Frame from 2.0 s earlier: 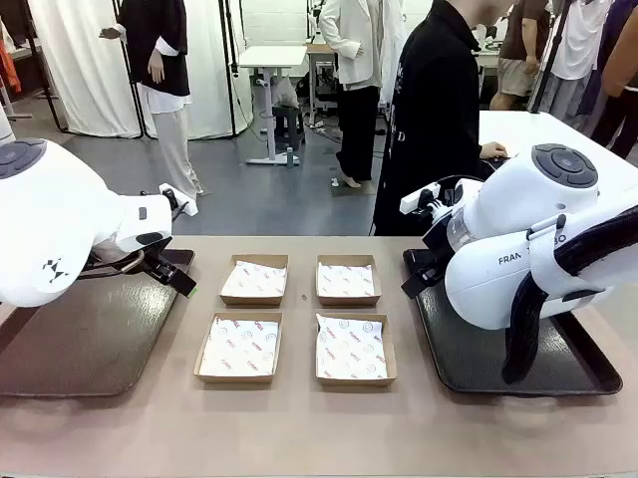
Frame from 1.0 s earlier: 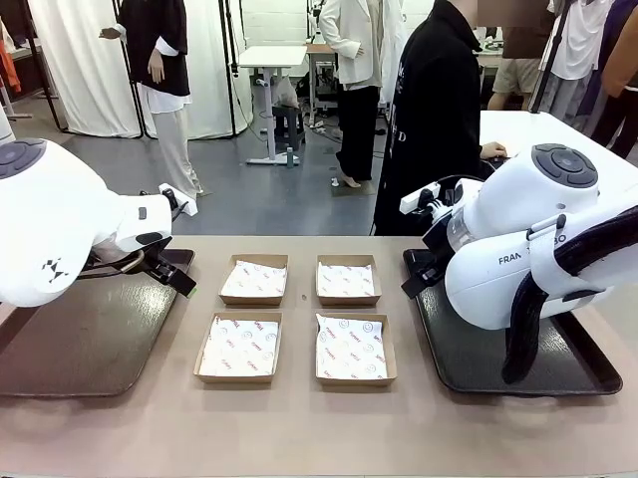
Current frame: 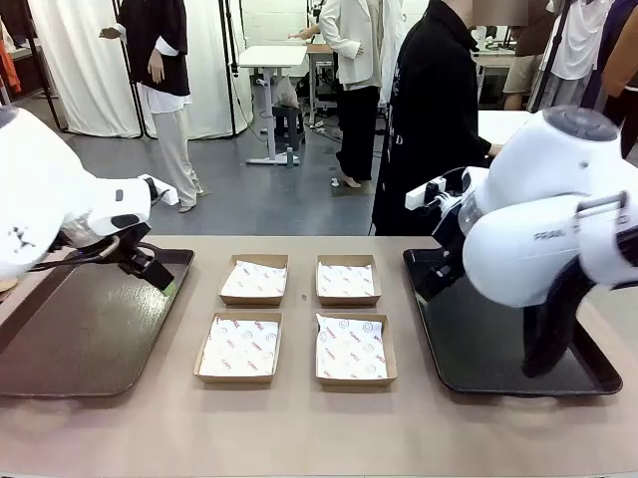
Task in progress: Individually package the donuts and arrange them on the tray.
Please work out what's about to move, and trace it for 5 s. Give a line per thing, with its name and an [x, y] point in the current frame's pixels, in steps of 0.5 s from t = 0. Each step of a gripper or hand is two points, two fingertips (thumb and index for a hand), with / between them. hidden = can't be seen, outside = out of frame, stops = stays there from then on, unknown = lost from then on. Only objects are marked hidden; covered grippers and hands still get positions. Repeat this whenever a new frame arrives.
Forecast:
small black serving tray: hidden hidden [506, 161] [497, 160] [451, 163] [399, 167] [338, 170] [299, 174] [301, 187] [300, 197] [290, 203]
yellow frosted donut: hidden hidden [505, 163] [471, 158] [420, 156] [368, 155] [311, 155] [275, 158] [275, 169] [271, 177] [259, 183]
chocolate donut with nut topping: hidden hidden [490, 150] [476, 146] [442, 149] [404, 154] [351, 156] [319, 160] [324, 170] [324, 178] [313, 183]
red frosted donut: hidden hidden hidden [514, 161] [452, 167] [382, 170] [313, 171] [270, 175] [268, 188] [263, 199] [254, 206]
dark donut with sprinkles: hidden hidden [526, 152] [515, 149] [474, 158] [422, 167] [358, 171] [320, 176] [324, 190] [324, 201] [316, 207]
hand on the left: outside outside outside [479, 174]/[474, 182] [413, 167]/[404, 174] [344, 163]/[334, 170] [280, 160]/[272, 166] [241, 161]/[234, 167] [240, 172]/[230, 177] [235, 179]/[223, 186] [222, 186]/[210, 193]
hand on the right: [505, 153]/[508, 149] [496, 149]/[501, 146] [487, 144]/[494, 143] [478, 139]/[487, 139] [461, 150]/[469, 147] [433, 159]/[445, 160] [382, 162]/[395, 168] [354, 167]/[368, 176] [362, 178]/[378, 188] [368, 187]/[382, 197] [360, 191]/[372, 200]
robot's left gripper: [172, 290]/[139, 269] [132, 295]/[100, 279] [130, 299]/[98, 282] [120, 291]/[86, 290] [58, 289]/[27, 313] [5, 255]/[2, 294] outside outside/[6, 288] stops
robot's right gripper: [453, 274]/[420, 298] [520, 275]/[482, 301] [522, 277]/[484, 304] [517, 283]/[480, 289] [559, 294]/[536, 262] [598, 305]/[590, 262] [629, 324]/[628, 276] outside outside stops

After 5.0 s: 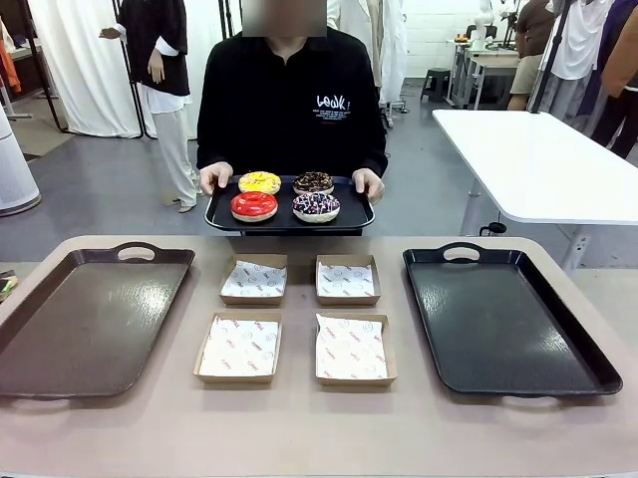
small black serving tray: [290, 203] [291, 198] [308, 190] [315, 189] [319, 188] [320, 185] stops
yellow frosted donut: [259, 183] [260, 179] [280, 173] [287, 171] [290, 171] [290, 169] stops
chocolate donut with nut topping: [313, 183] [314, 179] [331, 173] [336, 173] [339, 173] [340, 171] stops
red frosted donut: [254, 206] [255, 199] [274, 191] [281, 189] [286, 189] [287, 185] stops
dark donut with sprinkles: [316, 207] [317, 200] [333, 192] [339, 193] [343, 192] [343, 189] [341, 186] stops
hand on the left: [222, 186]/[210, 193] [223, 183]/[211, 190] [244, 182]/[232, 186] [249, 179]/[239, 183] [252, 180]/[242, 184] stops
hand on the right: [360, 191]/[372, 200] [359, 187]/[372, 195] [375, 181]/[387, 189] [376, 183]/[391, 191] [384, 180]/[395, 191] [384, 182]/[395, 192] [387, 179]/[395, 189] [384, 179]/[393, 189] [383, 178]/[393, 189] [383, 178]/[393, 189] outside
robot's right gripper: outside outside outside outside [581, 249]/[576, 198] [492, 220]/[450, 190] [459, 246]/[409, 236] [457, 243]/[408, 233] [457, 244]/[408, 234] [436, 243]/[390, 235] [404, 243]/[363, 240]

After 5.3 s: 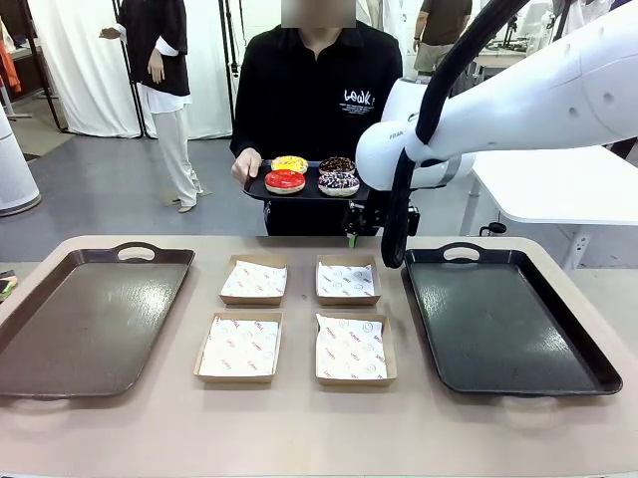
paper-lined cardboard box: [348, 280] [348, 280] [348, 280] [348, 280] [348, 280] [348, 280] [346, 280] [344, 280] [345, 265] [349, 242] [352, 218]
hand on the left: [253, 175]/[244, 182] [252, 176]/[243, 182] [251, 177]/[242, 182] [250, 177]/[241, 182] [249, 176]/[240, 182] [249, 176]/[240, 181] [249, 177]/[240, 182] [249, 178]/[240, 183] [267, 177]/[263, 181] [295, 175]/[301, 176] [324, 172]/[339, 171]
robot's right gripper: [392, 249]/[353, 246] [397, 272]/[358, 269] [397, 272]/[358, 268] [391, 276]/[351, 275] [391, 280]/[352, 279] [372, 284]/[368, 284] [375, 285]/[363, 285] [370, 284]/[369, 284] [373, 265]/[372, 265] [383, 222]/[382, 221] [386, 205]/[386, 205]

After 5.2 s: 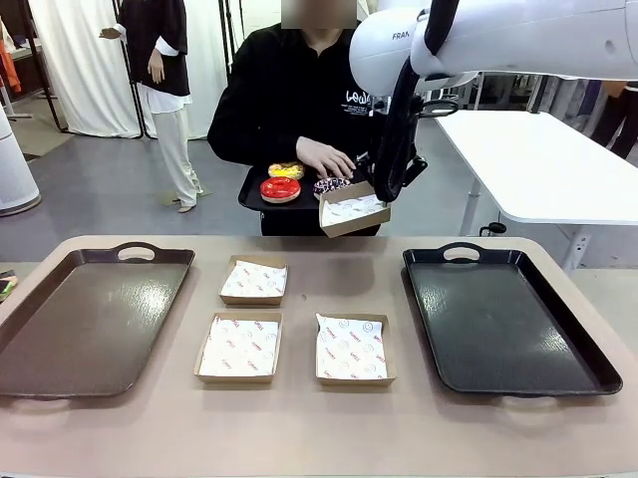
small black serving tray: [313, 188] [315, 190] [318, 191] [323, 191] [327, 191] [314, 191] [303, 193] [302, 190] [315, 187] [327, 184] [330, 183]
yellow frosted donut: [286, 170] [288, 173] [290, 174] [295, 175] [300, 175] [288, 175] [275, 178] [273, 176] [286, 171] [299, 168] [301, 167]
chocolate donut with nut topping: [333, 171] [332, 174] [333, 180] [343, 198] [347, 205] [355, 204] [423, 214] [472, 241] [462, 262] stops
red frosted donut: [280, 189] [282, 192] [285, 194] [290, 194] [294, 194] [283, 193] [271, 194] [270, 192] [283, 187] [295, 184] [298, 183]
dark donut with sprinkles: [334, 190] [336, 192] [339, 194] [343, 193] [347, 193] [336, 193] [326, 194] [325, 191] [337, 187] [350, 185] [352, 185]
paper-lined cardboard box: [354, 208] [353, 208] [353, 207] [353, 208] [353, 208] [362, 206] [434, 215] [482, 241] [473, 261] stops
hand on the left: [336, 171]/[354, 169] [328, 178]/[352, 168] [319, 182]/[347, 167] [312, 179]/[333, 168] [277, 177]/[284, 181] [247, 181]/[242, 189] [237, 187]/[229, 191] [234, 185]/[227, 189] [248, 180]/[240, 184] [260, 176]/[253, 182] [263, 174]/[256, 181]
hand on the right: outside outside outside outside [396, 184]/[403, 192] [379, 182]/[388, 190] [367, 186]/[378, 191] [366, 185]/[377, 189] [378, 183]/[388, 188] [391, 180]/[400, 187] [393, 182]/[402, 188]
robot's left gripper: outside/[8, 290] outside/[8, 290] outside/[8, 290] outside/[8, 290] outside/[8, 290] outside/[9, 290] [74, 223]/[61, 264] [159, 217]/[120, 240] [209, 241]/[164, 252] [222, 256]/[179, 261] [231, 274]/[189, 275]
robot's right gripper: [387, 206]/[386, 206] [385, 202]/[384, 202] [385, 203]/[385, 202] [385, 203]/[385, 203] [385, 203]/[385, 203] [386, 202]/[385, 202] [459, 205]/[459, 205] [513, 239]/[512, 238] [499, 264]/[498, 264] stops

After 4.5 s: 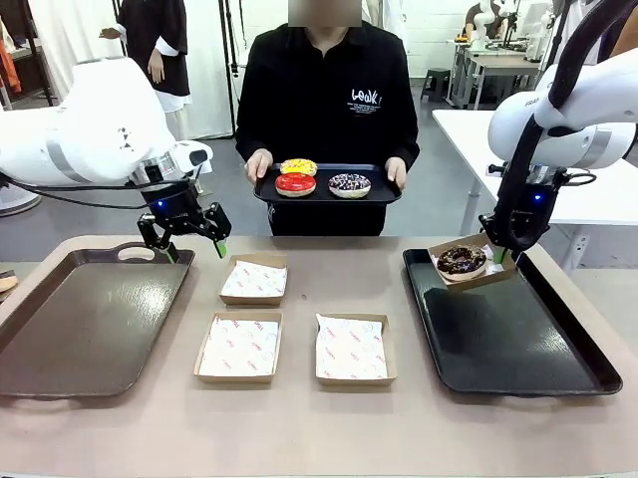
chocolate donut with nut topping: [462, 262] [462, 262] [462, 262] [462, 262] [462, 262] [461, 263] [459, 264] [463, 275] stops
paper-lined cardboard box: [473, 262] [473, 262] [473, 262] [473, 262] [473, 262] [471, 262] [469, 265] [473, 276] stops
robot's left gripper: [222, 256]/[179, 261] [231, 274]/[189, 275] [242, 271]/[201, 269] [245, 263]/[206, 262] [245, 263]/[205, 262] [245, 264]/[205, 263] [247, 269]/[207, 272] [252, 272]/[212, 275] [250, 271]/[210, 275] [243, 277]/[217, 279] [240, 277]/[223, 278]
robot's right gripper: [500, 262]/[499, 262] [500, 262]/[499, 262] [500, 262]/[499, 262] [500, 262]/[499, 262] [500, 262]/[499, 262] [499, 262]/[498, 262] [496, 263]/[495, 263] [499, 277]/[499, 277] [499, 275]/[498, 275] [506, 275]/[491, 274] [511, 275]/[485, 272]

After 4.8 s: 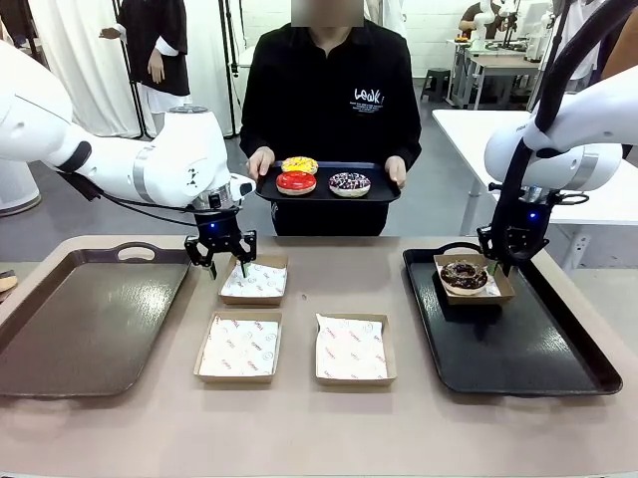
yellow frosted donut: [299, 166] [299, 166] [299, 166] [297, 165] [295, 162] [297, 161] [298, 160] [281, 187] [265, 214] [268, 223] [268, 223]
paper-lined cardboard box: [255, 280] [256, 280] [257, 280] [254, 281] [259, 240] [261, 229] [262, 217] stops
hand on the left: [262, 174]/[254, 179] [262, 174]/[254, 179] [262, 173]/[254, 179] [262, 173]/[253, 178] [263, 167]/[251, 176] [275, 168]/[283, 169] [287, 168]/[315, 161] [264, 194]/[302, 190] [241, 216]/[289, 217] [260, 175]/[283, 163] [249, 173]/[240, 180]
hand on the right: [394, 180]/[401, 186] [393, 180]/[400, 186] [392, 179]/[400, 186] [391, 177]/[398, 185] [389, 177]/[397, 184] [391, 180]/[399, 187] [394, 182]/[401, 189] [394, 180]/[401, 187] [394, 178]/[402, 185] [389, 179]/[397, 186] [380, 183]/[388, 189]
robot's left gripper: [235, 278]/[227, 279] [236, 279]/[225, 279] [230, 279]/[229, 279] [226, 274]/[225, 274] [229, 232]/[229, 232] [233, 211]/[233, 211] stops
robot's right gripper: [517, 273]/[482, 270] [515, 274]/[480, 270] [519, 273]/[477, 268] [516, 262]/[483, 246] [609, 268]/[590, 230] outside outside stops

